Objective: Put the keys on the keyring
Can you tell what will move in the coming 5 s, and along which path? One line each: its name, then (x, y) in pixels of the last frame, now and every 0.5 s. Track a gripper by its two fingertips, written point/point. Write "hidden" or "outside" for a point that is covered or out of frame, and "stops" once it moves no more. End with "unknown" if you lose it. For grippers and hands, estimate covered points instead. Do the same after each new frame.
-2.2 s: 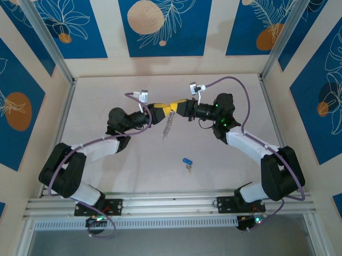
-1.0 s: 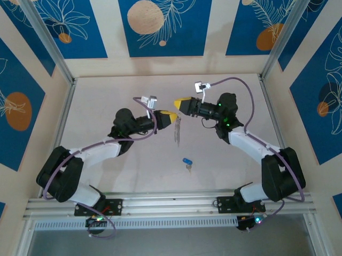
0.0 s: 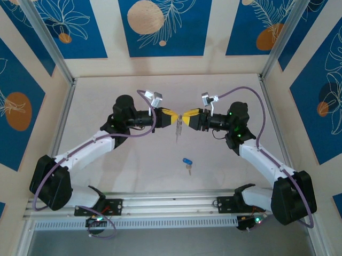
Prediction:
metal key holder with rings: (179, 127) (179, 131) (176, 121) (173, 121) (174, 124) (174, 123) (174, 122) (175, 122) (176, 124) (176, 131) (176, 133)
robot's left gripper: (177, 116)/(177, 116) (177, 116)/(177, 116) (166, 109)/(169, 113) (170, 106)/(171, 108) (170, 105)/(170, 107) (170, 107)/(170, 109) (171, 108)/(171, 109) (173, 109)/(173, 109) (176, 110)/(176, 110) (176, 117)/(176, 117) (175, 119)/(175, 119)
robot's right gripper: (183, 118)/(183, 115) (179, 117)/(179, 117) (181, 110)/(181, 109) (176, 108)/(176, 108) (174, 109)/(174, 109) (174, 108)/(174, 108) (174, 108)/(174, 108) (175, 108)/(175, 107) (189, 109)/(191, 106) (184, 114)/(185, 111) (177, 118)/(178, 116)

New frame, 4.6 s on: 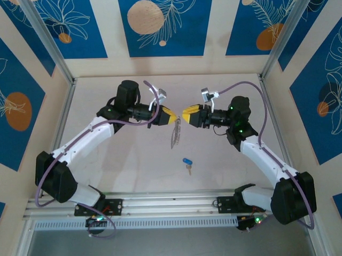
metal key holder with rings: (176, 132) (176, 133) (179, 125) (177, 123) (174, 122) (174, 121) (177, 119) (178, 122) (178, 127) (177, 129) (177, 126)
robot's left gripper: (176, 118)/(176, 118) (175, 119)/(175, 119) (165, 109)/(168, 115) (168, 106)/(170, 110) (170, 104)/(172, 107) (173, 106)/(174, 108) (175, 109)/(175, 109) (177, 110)/(177, 110) (177, 116)/(177, 116) (177, 115)/(177, 115) (164, 108)/(169, 114)
robot's right gripper: (182, 115)/(183, 112) (177, 117)/(177, 117) (180, 111)/(180, 111) (179, 105)/(179, 105) (176, 106)/(176, 105) (176, 105)/(176, 105) (181, 105)/(183, 102) (186, 112)/(187, 108) (182, 114)/(183, 111) (178, 114)/(178, 112) (180, 109)/(181, 109)

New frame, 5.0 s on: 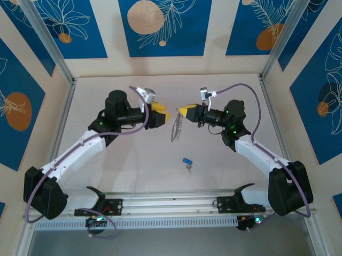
metal key holder with rings: (177, 126) (177, 122) (176, 118) (177, 121) (178, 123) (180, 120) (178, 127) (177, 130) (176, 128) (180, 115) (173, 118)
robot's left gripper: (165, 109)/(170, 115) (166, 102)/(168, 105) (172, 104)/(173, 106) (175, 106)/(176, 108) (177, 106)/(177, 106) (180, 104)/(180, 104) (177, 117)/(177, 117) (177, 117)/(177, 117) (174, 110)/(177, 115) (168, 107)/(172, 110) (173, 102)/(175, 104)
robot's right gripper: (180, 109)/(180, 109) (180, 105)/(180, 105) (178, 106)/(178, 106) (178, 106)/(178, 106) (179, 106)/(180, 104) (191, 108)/(193, 104) (185, 113)/(185, 109) (179, 116)/(179, 114) (180, 112)/(180, 112) (182, 103)/(182, 103) (179, 104)/(179, 103)

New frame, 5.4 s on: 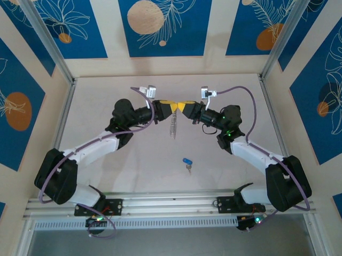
metal key holder with rings: (174, 123) (177, 120) (177, 122) (177, 125) (176, 126) (177, 123) (178, 117) stops
robot's left gripper: (176, 104)/(177, 105) (179, 106)/(179, 106) (178, 109)/(178, 109) (178, 112)/(178, 112) (179, 112)/(179, 112) (177, 108)/(178, 111) (168, 102)/(171, 104) (172, 100)/(174, 101) (176, 103)/(177, 103) stops
robot's right gripper: (178, 103)/(178, 103) (188, 102)/(191, 100) (188, 113)/(189, 109) (182, 113)/(183, 110) (179, 113)/(179, 111) (178, 110)/(178, 110) (180, 104)/(180, 104) stops

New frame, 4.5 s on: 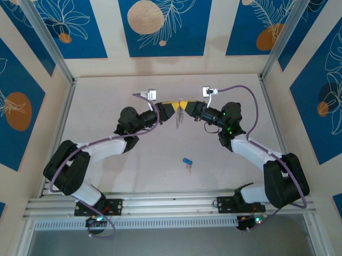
metal key holder with rings: (180, 114) (179, 115) (179, 114) (178, 113) (181, 112) (184, 121) (184, 125) (184, 123) (186, 120) (184, 121) (183, 120)
robot's left gripper: (178, 103)/(178, 104) (179, 103)/(179, 103) (179, 102)/(179, 103) (179, 101)/(180, 102) (180, 102)/(180, 102) (184, 107)/(184, 107) (185, 111)/(185, 111) (184, 110)/(184, 110) (181, 110)/(182, 112) (182, 107)/(183, 110) (183, 107)/(183, 109)
robot's right gripper: (181, 102)/(181, 102) (181, 102)/(181, 102) (181, 102)/(181, 102) (181, 103)/(181, 102) (183, 102)/(183, 102) (192, 108)/(193, 105) (189, 112)/(190, 110) (187, 111)/(187, 111) (188, 108)/(188, 108) stops

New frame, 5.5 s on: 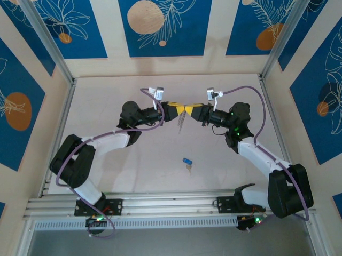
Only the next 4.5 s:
metal key holder with rings: (182, 119) (176, 122) (171, 124) (167, 127) (165, 127) (165, 129) (165, 130) (167, 130) stops
key with blue tag: (188, 165) (188, 165) (188, 165) (188, 165) (188, 165) (189, 163) (190, 143) (191, 129) (191, 133) (190, 145)
robot's left gripper: (183, 107)/(184, 107) (181, 107)/(181, 107) (168, 110)/(169, 110) (165, 115)/(165, 115) (162, 115)/(162, 115) (162, 115)/(162, 115) (162, 116)/(162, 116) (164, 115)/(164, 115) stops
robot's right gripper: (186, 108)/(186, 108) (190, 108)/(192, 107) (193, 142)/(199, 145) (188, 163)/(197, 164) (187, 162)/(194, 163) (190, 162)/(192, 163) (189, 153)/(189, 153) (192, 124)/(192, 124) (191, 137)/(191, 137) (187, 150)/(188, 150)

